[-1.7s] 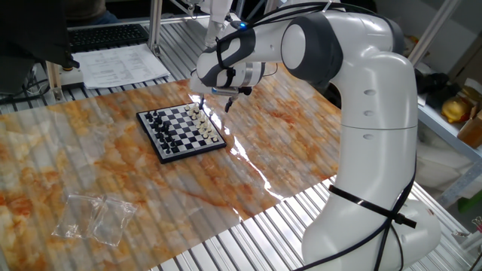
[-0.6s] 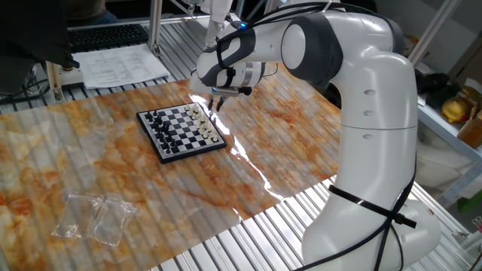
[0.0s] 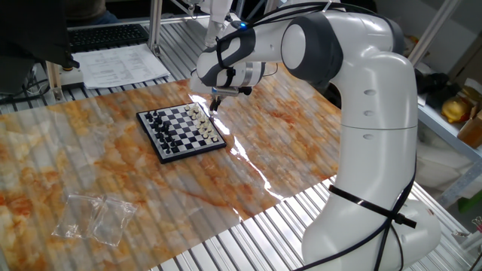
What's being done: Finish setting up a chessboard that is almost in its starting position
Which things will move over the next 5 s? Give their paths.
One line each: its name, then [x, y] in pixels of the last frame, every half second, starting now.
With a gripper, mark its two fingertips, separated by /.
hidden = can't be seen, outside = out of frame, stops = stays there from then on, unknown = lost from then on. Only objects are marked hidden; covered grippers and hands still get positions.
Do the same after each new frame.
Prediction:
white chess piece: [212, 114] [213, 112] [213, 111] [212, 108] [211, 107] [209, 106] [204, 107] [200, 109] [199, 112] [198, 115] [197, 117]
gripper: [224, 112]/[201, 110] [213, 111]/[213, 111] [214, 109]/[214, 109] [214, 106]/[213, 106] [212, 104]/[211, 104] [210, 104]/[209, 104] [206, 104]/[205, 104] [201, 107]/[201, 107] [200, 109]/[199, 109] [198, 113]/[198, 113] [198, 115]/[197, 115]

